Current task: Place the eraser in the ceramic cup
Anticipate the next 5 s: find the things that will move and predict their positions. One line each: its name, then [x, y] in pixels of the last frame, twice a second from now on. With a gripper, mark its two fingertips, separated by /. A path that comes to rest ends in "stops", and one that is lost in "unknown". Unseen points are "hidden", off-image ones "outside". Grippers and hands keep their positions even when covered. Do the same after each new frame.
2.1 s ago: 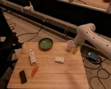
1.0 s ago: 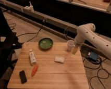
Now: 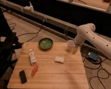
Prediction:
robot's right gripper: [74, 54]/[76, 44] [73, 54]/[75, 44] [66, 56]/[65, 45] [53, 61]/[51, 49] [46, 67]/[41, 55] [48, 67]/[43, 55] [40, 67]/[33, 57] [30, 71]/[20, 62] [23, 76]/[10, 70] [26, 79]/[14, 75] [28, 80]/[17, 75]

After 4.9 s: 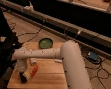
black eraser: [23, 77] [23, 77] [23, 77] [22, 77] [20, 77] [20, 73] [26, 68] [31, 66] [36, 62] [43, 57] [52, 51]
robot's right gripper: [28, 80]/[16, 75] [30, 81]/[19, 75] [29, 80]/[19, 75] [27, 79]/[18, 76] [22, 77]/[20, 76] [20, 71]/[20, 71] [28, 65]/[27, 65] [35, 63]/[35, 63] [35, 63]/[35, 62] [45, 56]/[45, 55] [55, 49]/[55, 48]

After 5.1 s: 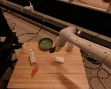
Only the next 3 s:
black eraser: [54, 50] [55, 49] [60, 46] [66, 43] [71, 41] [73, 41] [73, 42]
robot's right gripper: [57, 48]/[57, 47] [57, 48]/[57, 47] [62, 45]/[62, 44] [70, 41]/[70, 41] [75, 41]/[75, 40] [77, 41]/[77, 40] [75, 44]/[77, 39]

